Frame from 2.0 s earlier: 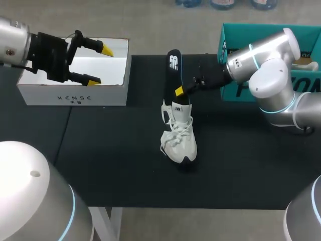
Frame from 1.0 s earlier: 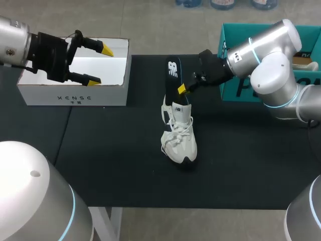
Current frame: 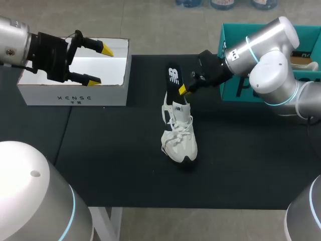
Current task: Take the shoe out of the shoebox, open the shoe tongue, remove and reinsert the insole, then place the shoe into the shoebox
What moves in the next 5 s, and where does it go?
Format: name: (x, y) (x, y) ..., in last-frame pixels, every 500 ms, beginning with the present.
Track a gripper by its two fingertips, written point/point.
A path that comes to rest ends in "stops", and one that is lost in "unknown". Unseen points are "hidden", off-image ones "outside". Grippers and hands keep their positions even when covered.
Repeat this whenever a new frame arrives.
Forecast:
black insole: (177, 103) (177, 112) (177, 114) (177, 117) (178, 118) (178, 122) (178, 125) stops
right gripper: (180, 93)/(181, 95) (179, 103)/(180, 104) (178, 100)/(181, 102) (177, 97)/(182, 100) (177, 91)/(179, 93) (177, 97)/(179, 99) (176, 100)/(178, 102) (176, 101)/(178, 103) (174, 101)/(179, 104) (172, 95)/(187, 100) (177, 91)/(187, 93)

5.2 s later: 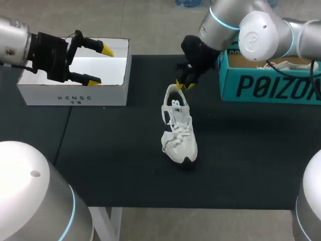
right gripper: (179, 89)/(187, 90) (182, 91)/(183, 91) (183, 98)/(185, 98) (183, 101)/(185, 101) (183, 102)/(185, 102) (183, 105)/(185, 105) (183, 109)/(185, 109) (183, 108)/(185, 108) (183, 102)/(185, 102) stops

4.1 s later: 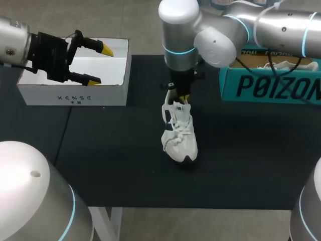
right gripper: (183, 101)/(185, 100) (182, 102)/(184, 102) (181, 103)/(183, 103) (181, 104)/(183, 104) (181, 110)/(183, 109) (179, 110)/(181, 109) (178, 109)/(180, 109) (179, 113)/(181, 113) (177, 108)/(181, 107) (172, 111)/(184, 110) (169, 112)/(188, 110)

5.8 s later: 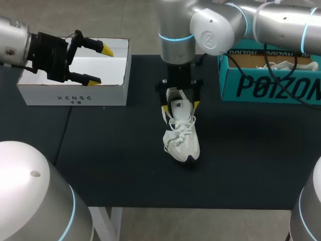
white sneaker: (180, 127) (180, 127) (180, 127) (180, 127) (180, 127) (180, 127) (180, 127) (180, 127) (180, 127) (178, 124) (170, 110)
right gripper: (167, 112)/(195, 108) (171, 112)/(192, 110) (177, 109)/(186, 109) (176, 99)/(179, 99) (178, 94)/(180, 94) (181, 91)/(183, 90) (178, 88)/(179, 85) (174, 88)/(175, 83) (176, 98)/(176, 88) (174, 98)/(175, 92) (177, 85)/(177, 80)

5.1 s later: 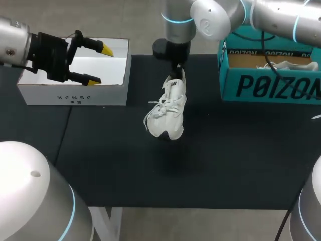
white sneaker: (169, 107) (177, 100) (177, 87) (183, 49) (210, 30) (241, 20) (271, 22) (282, 27) (283, 26) (278, 35) (274, 48)
right gripper: (177, 82)/(178, 78) (189, 73)/(191, 68) (192, 60)/(195, 55) (208, 27)/(213, 24) (244, 15)/(250, 13) (281, 12)/(286, 11) (311, 15)/(315, 14) (320, 22)/(320, 22) (320, 23)/(320, 22) (315, 32)/(319, 32) (310, 45)/(315, 44)

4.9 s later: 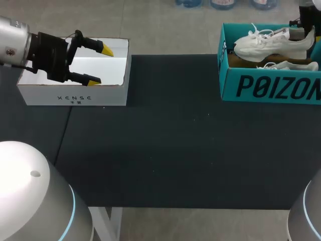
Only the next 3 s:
white sneaker: (275, 46) (269, 56) stops
left gripper: (113, 56)/(101, 83) (113, 56)/(101, 83) (113, 56)/(101, 83) (113, 56)/(101, 83) (113, 53)/(101, 81) (113, 40)/(105, 70) (115, 18)/(115, 52)
right gripper: (312, 43)/(317, 42) (304, 53)/(309, 52) (300, 58)/(312, 56) (303, 45)/(318, 42) (308, 37)/(320, 35) (312, 43)/(320, 39) (314, 54)/(320, 50)

